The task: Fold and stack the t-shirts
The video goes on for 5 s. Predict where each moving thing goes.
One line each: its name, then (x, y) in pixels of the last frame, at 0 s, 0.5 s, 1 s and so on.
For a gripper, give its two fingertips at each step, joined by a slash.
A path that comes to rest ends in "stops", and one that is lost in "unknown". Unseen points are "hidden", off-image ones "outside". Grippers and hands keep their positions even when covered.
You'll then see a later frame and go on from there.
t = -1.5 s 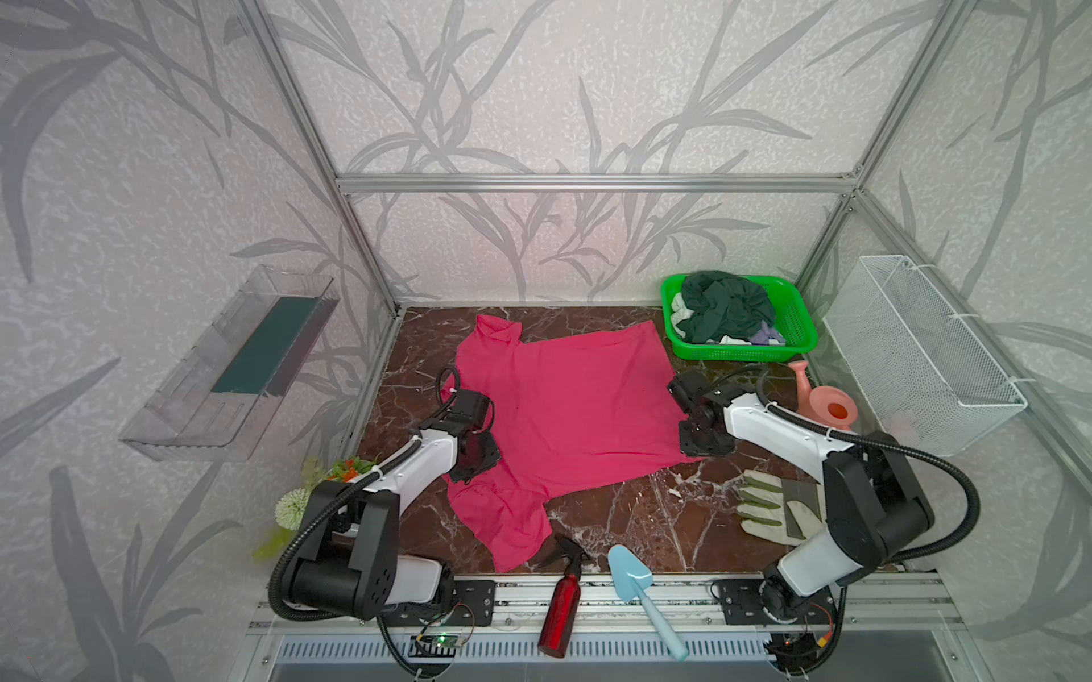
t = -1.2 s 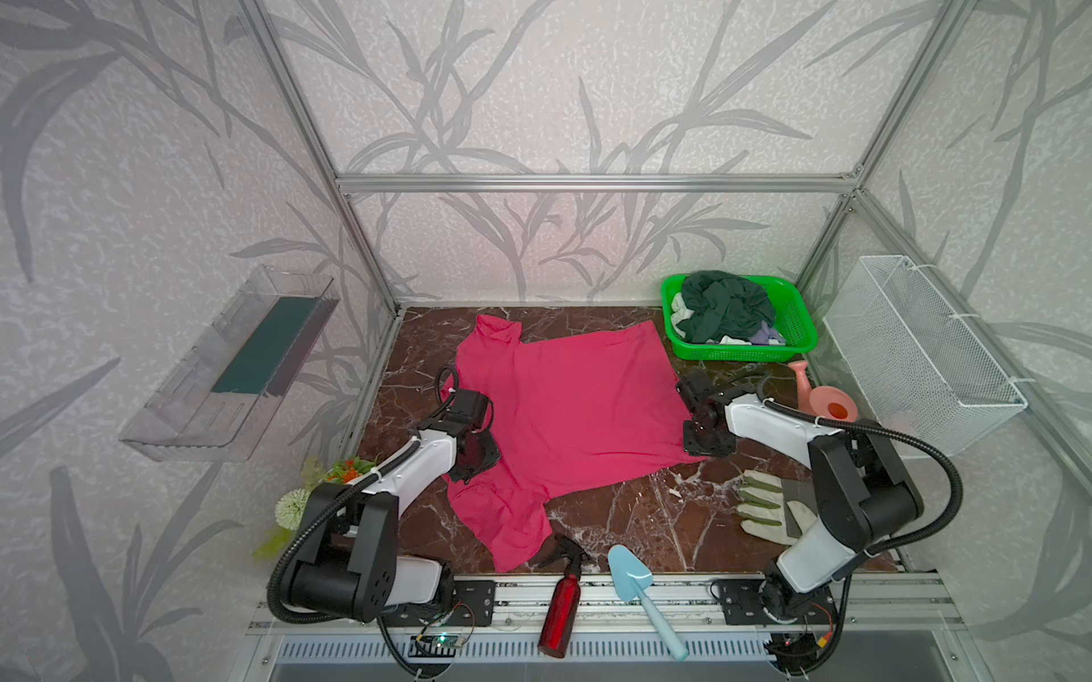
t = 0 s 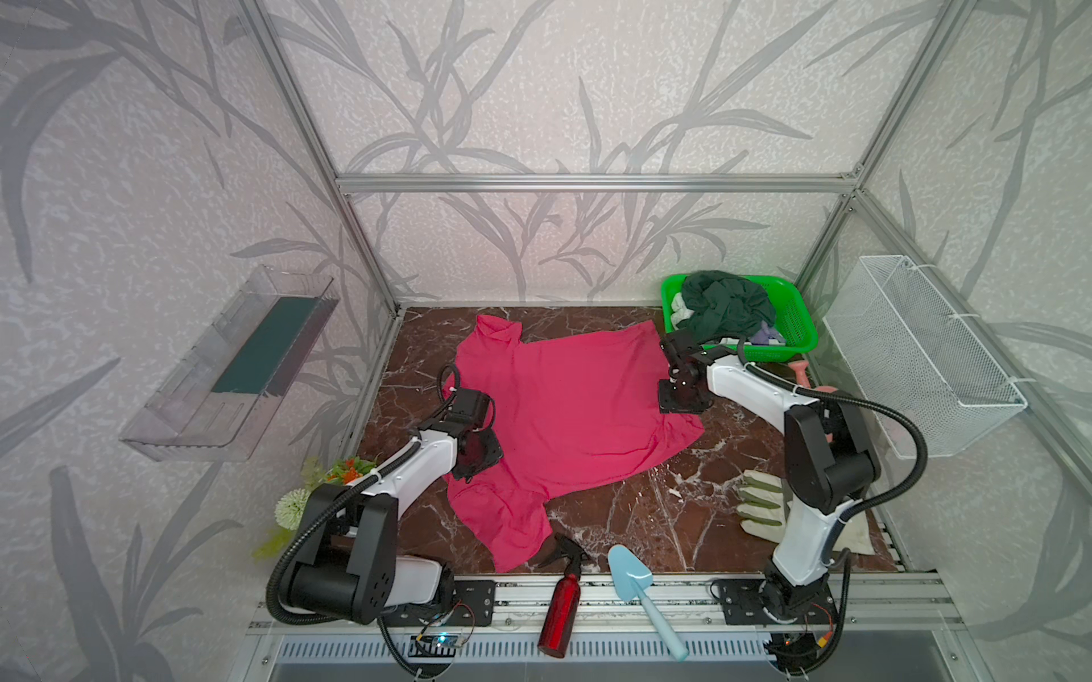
robot's right gripper: (662, 407)/(682, 408) (679, 418)/(691, 419) (680, 426)/(684, 426) (687, 430)/(688, 430) (699, 436)/(700, 436) (687, 438)/(704, 440) (680, 432)/(697, 435) (686, 430)/(688, 431) (689, 427)/(693, 428) (693, 428)/(696, 429) (701, 439)/(705, 440)

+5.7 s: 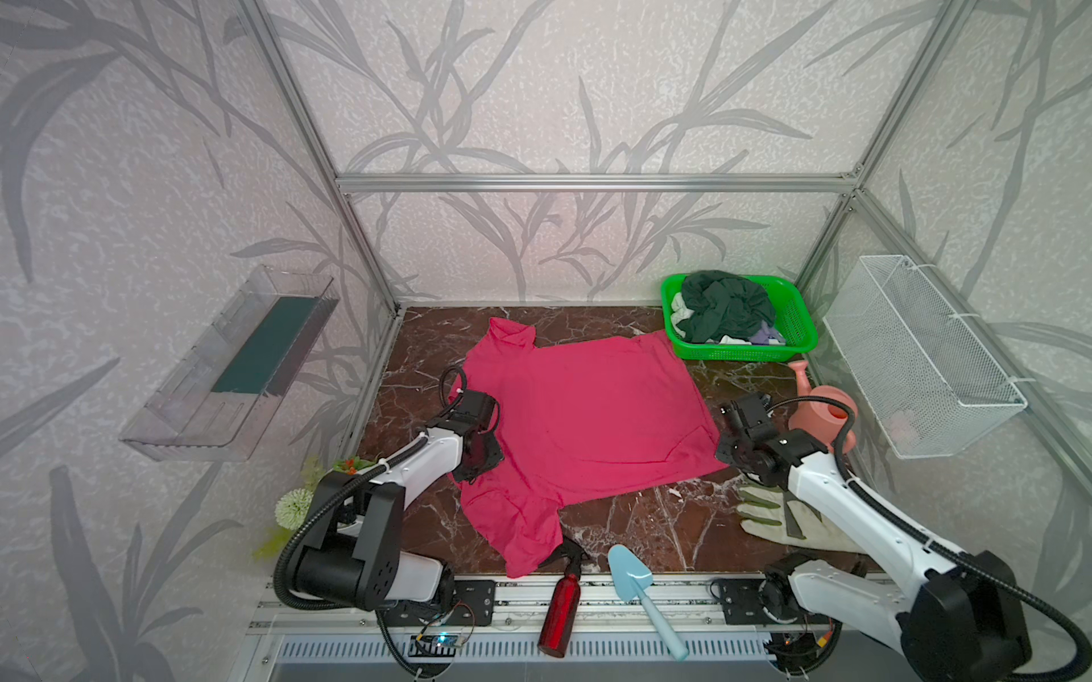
pink t-shirt: (572, 428) (567, 425) (561, 417) (561, 407) (561, 406) (561, 406) (560, 411) (558, 416) (556, 417) (556, 424) (556, 428)
robot's left gripper: (480, 467)/(488, 463) (478, 458)/(486, 454) (470, 422)/(477, 418) (476, 455)/(484, 451) (512, 497)/(522, 494) (498, 487)/(508, 484) (486, 514)/(497, 510) (486, 478)/(498, 471) (491, 428)/(502, 423) (475, 449)/(484, 443) (471, 433)/(481, 427)
robot's right gripper: (731, 447)/(743, 452) (693, 448)/(717, 454) (656, 443)/(681, 447) (640, 440)/(665, 441) (637, 448)/(661, 449) (638, 449)/(662, 450) (641, 451)/(666, 451) (638, 435)/(661, 436) (644, 451)/(667, 453) (648, 462)/(670, 463) (639, 429)/(662, 429)

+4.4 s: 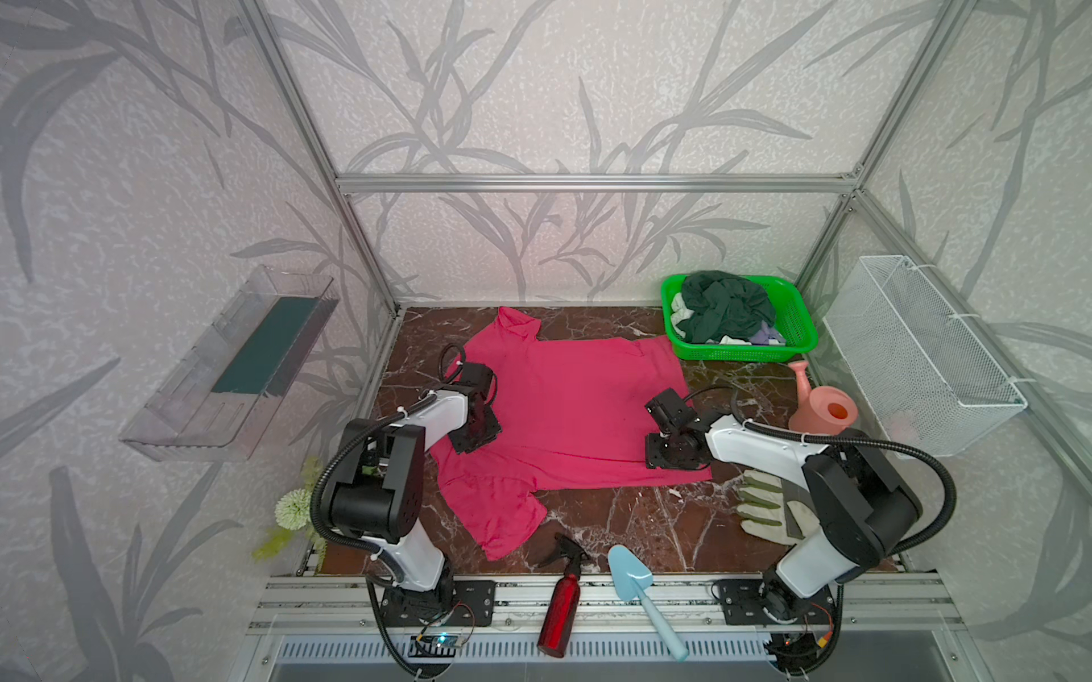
robot's left gripper: (475, 446)/(485, 440) (469, 458)/(479, 452) (490, 353)/(499, 348) (491, 340)/(500, 334) (491, 340)/(500, 333) (497, 340)/(499, 339) (501, 331)/(501, 330) (496, 335)/(504, 329) (495, 340)/(504, 333) stops
robot's right gripper: (647, 458)/(670, 460) (643, 443)/(666, 443) (627, 416)/(649, 415) (624, 420)/(646, 419) (621, 426)/(643, 425) (622, 427)/(643, 426) (625, 428)/(647, 427) stops

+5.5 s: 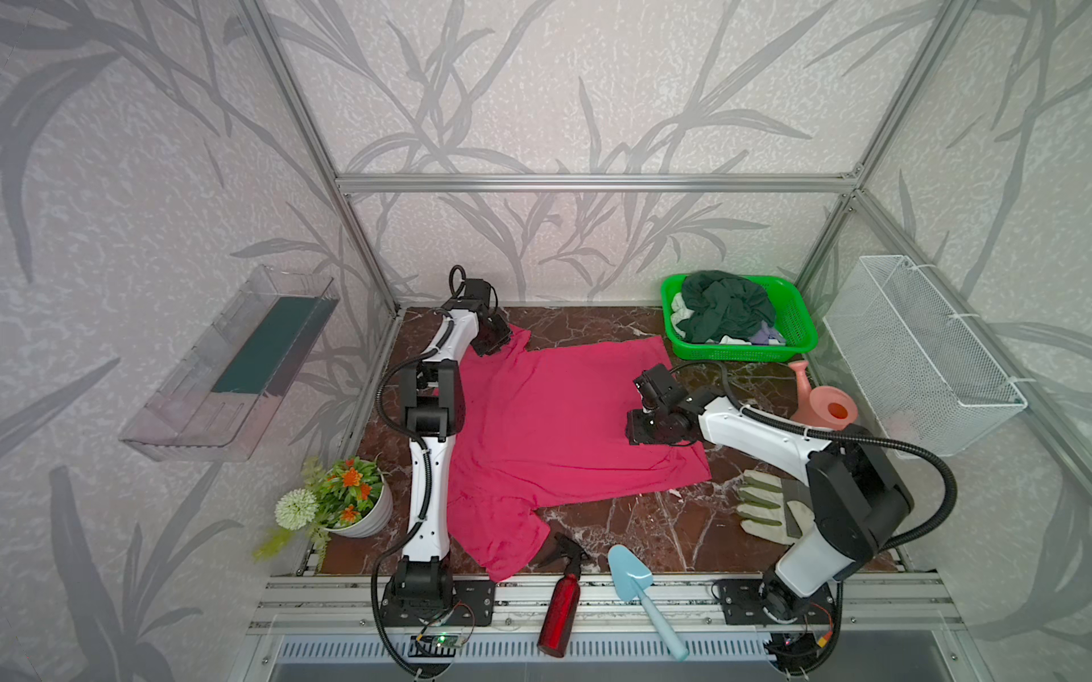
robot's left gripper: (502, 347)/(509, 342) (507, 336)/(514, 331) (506, 342)/(514, 335) (509, 341)/(509, 341) (509, 340)/(510, 340) (514, 335)/(514, 335) (521, 321)/(529, 318) (502, 335)/(511, 331) (464, 377)/(473, 371) (448, 409)/(457, 401) (445, 361)/(455, 353)
robot's right gripper: (626, 433)/(648, 433) (627, 435)/(648, 435) (627, 435)/(648, 435) (626, 435)/(648, 436) (625, 436)/(647, 436) (624, 438)/(645, 438) (623, 441)/(644, 440) (620, 440)/(641, 440) (621, 442)/(643, 442) (626, 461)/(647, 460) (614, 409)/(639, 406)

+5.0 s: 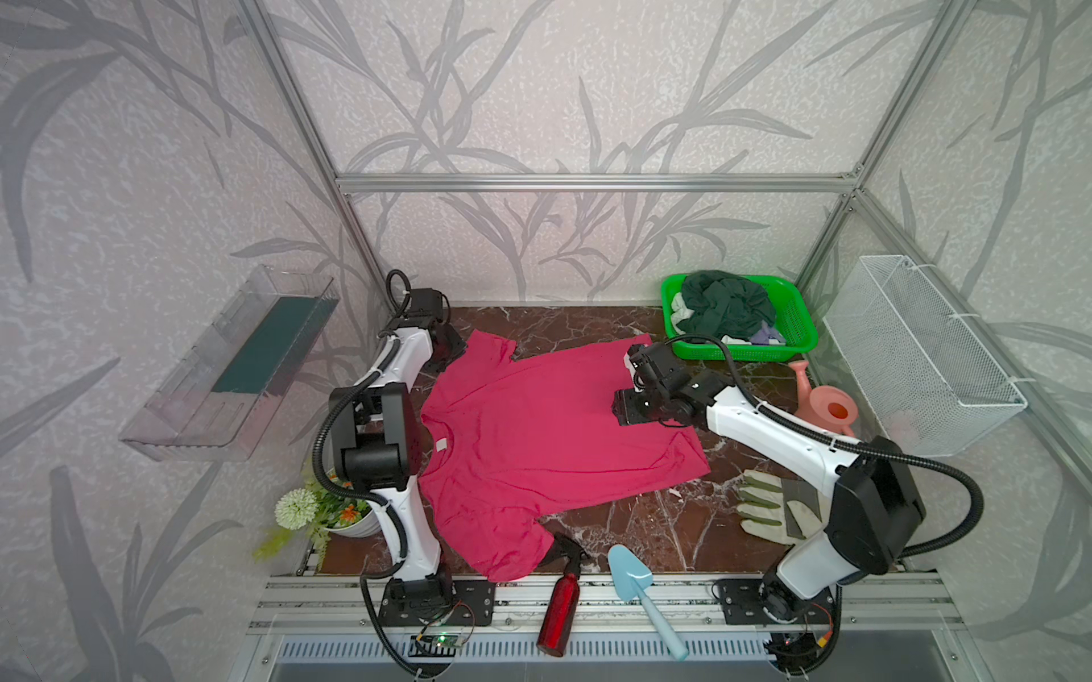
robot's left gripper: (445, 361)/(455, 353) (460, 331)/(471, 325) (470, 337)/(483, 331) (465, 350)/(477, 345) (461, 366)/(474, 360) (450, 345)/(463, 340) (454, 358)/(461, 355) (448, 360)/(448, 359) (436, 383)/(436, 383) (447, 409)/(448, 409) (456, 410)/(457, 410)
robot's right gripper: (614, 409)/(639, 406) (613, 385)/(652, 381) (614, 386)/(653, 382) (618, 395)/(656, 392) (615, 393)/(653, 390) (616, 397)/(654, 394) (620, 396)/(658, 394) (621, 379)/(658, 378) (628, 360)/(656, 361) (625, 345)/(647, 348) (627, 340)/(644, 343)

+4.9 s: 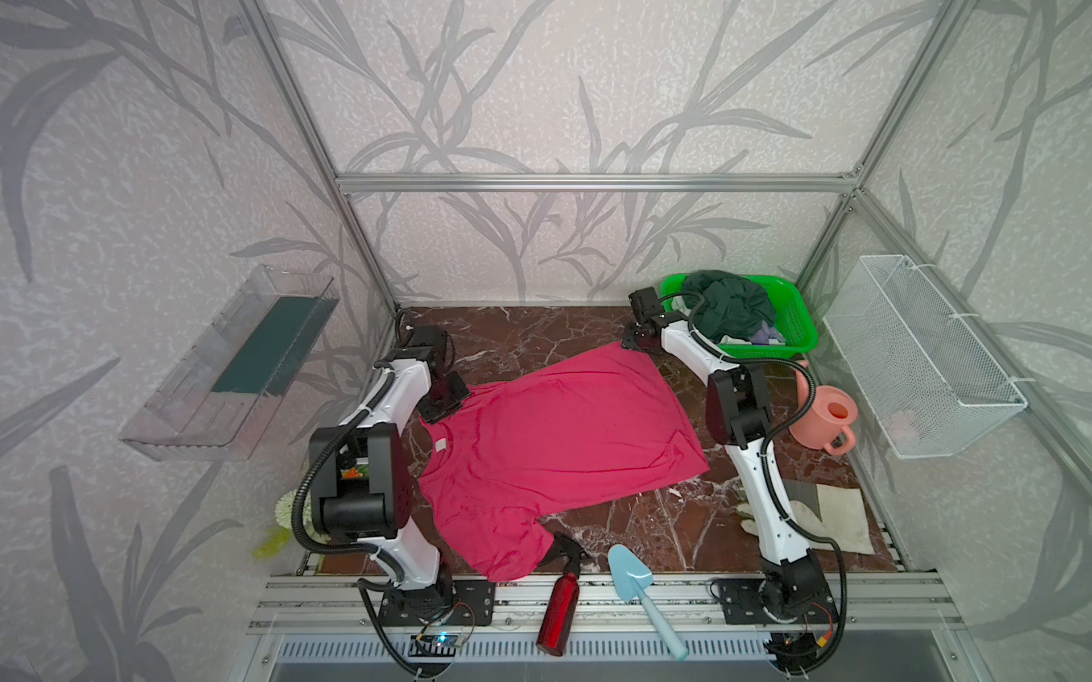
robot's left gripper: (456, 410)/(456, 410) (459, 409)/(459, 409) (451, 356)/(451, 356) (436, 333)/(436, 333) (421, 351)/(422, 351) (430, 361)/(430, 361) (435, 400)/(435, 400) (440, 423)/(440, 423) (448, 440)/(456, 434) (482, 422)/(491, 417) (489, 417)/(499, 413)
robot's right gripper: (627, 340)/(645, 344) (633, 341)/(634, 341) (643, 323)/(644, 324) (655, 320)/(655, 320) (653, 331)/(654, 331) (661, 319)/(662, 319) (669, 352)/(670, 352) (676, 366)/(677, 366) (674, 370)/(694, 374) (629, 399)/(653, 400) (621, 423)/(645, 424)

